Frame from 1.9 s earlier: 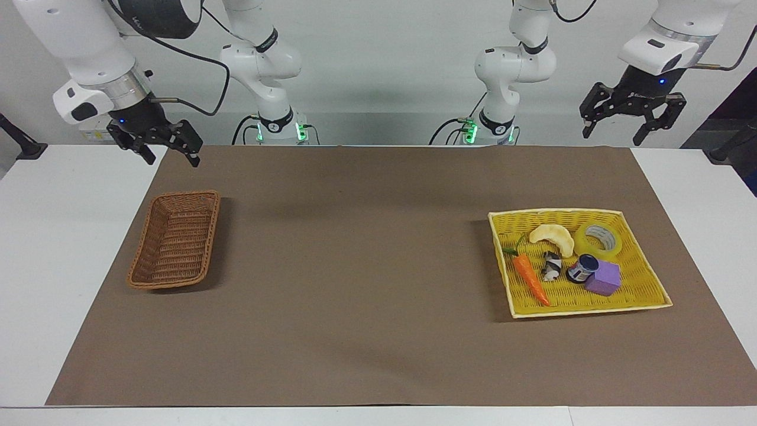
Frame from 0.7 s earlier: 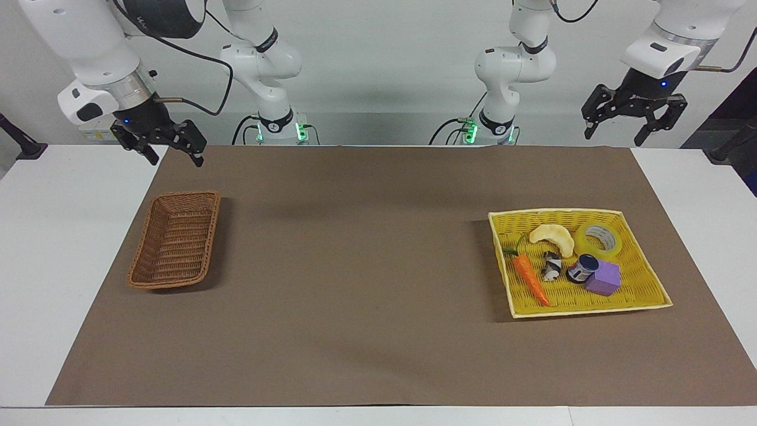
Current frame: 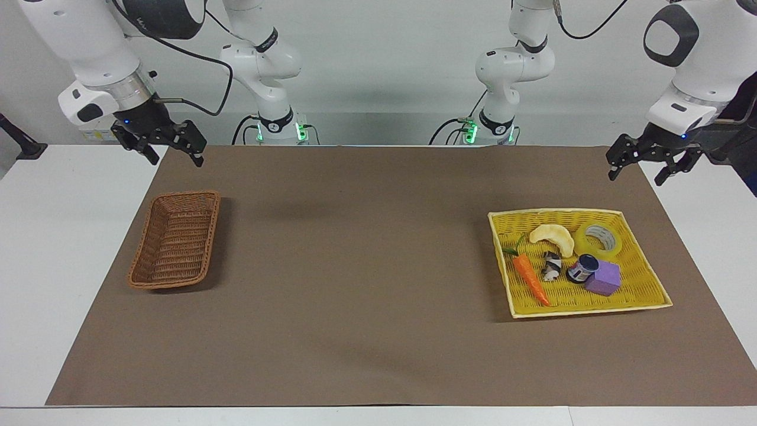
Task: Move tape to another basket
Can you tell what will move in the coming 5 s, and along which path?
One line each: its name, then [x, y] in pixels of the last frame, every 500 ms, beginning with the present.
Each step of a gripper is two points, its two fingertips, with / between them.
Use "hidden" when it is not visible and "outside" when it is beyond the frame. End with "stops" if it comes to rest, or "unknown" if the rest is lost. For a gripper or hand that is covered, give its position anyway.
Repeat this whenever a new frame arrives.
yellow tape roll: [598, 240] [598, 240] [598, 240] [598, 240] [595, 240] [604, 241] [571, 238] [510, 238] [444, 243] [409, 246] [392, 242]
robot's left gripper: [614, 178]/[657, 183] [613, 200]/[652, 205] [609, 227]/[645, 232] [597, 240]/[629, 245] [604, 244]/[615, 246] [621, 246]/[629, 247] [595, 235]/[604, 237] [526, 239]/[534, 240] [451, 250]/[459, 251] [427, 248]/[434, 249] [406, 245]/[414, 246]
robot's right gripper: [158, 162]/[199, 164] [159, 161]/[200, 162] [160, 160]/[201, 162] [163, 159]/[203, 161] [164, 159]/[205, 160] [183, 165]/[221, 162] [236, 189]/[268, 178] [271, 205]/[297, 189] [321, 213]/[349, 194] [347, 230]/[376, 215] [357, 239]/[387, 226]

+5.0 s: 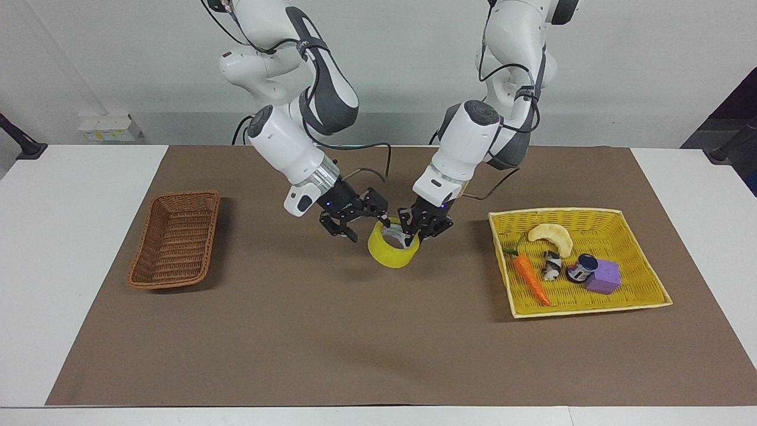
yellow tape roll: [393, 243] [384, 239] [384, 238] [385, 237] [387, 230] [364, 229] [327, 232] [272, 233] [210, 229] [177, 225] [173, 227]
robot's left gripper: [408, 245]/[415, 246] [398, 240]/[405, 241] [397, 240]/[405, 241] [396, 241]/[408, 243] [392, 237]/[425, 242] [453, 232]/[489, 238] [520, 208]/[563, 215] [571, 177]/[618, 184] [585, 170]/[632, 177] [596, 169]/[643, 175] [591, 157]/[636, 164]
robot's right gripper: [357, 239]/[387, 226] [356, 248]/[386, 236] [363, 246]/[380, 240] [367, 242]/[381, 236] [373, 237]/[376, 236] [350, 234]/[353, 233] [315, 235]/[319, 234] [263, 237]/[266, 237] [194, 227]/[197, 228] [154, 221]/[158, 222] [148, 220]/[172, 225]

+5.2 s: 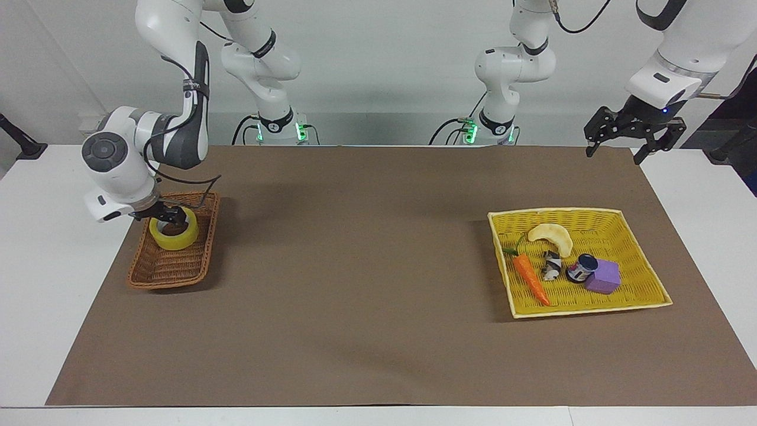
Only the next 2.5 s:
robot's right gripper: [140, 218]/[174, 225] [135, 225]/[176, 232] [144, 195]/[188, 199] [156, 158]/[201, 160] [155, 150]/[200, 151] [157, 150]/[202, 152]

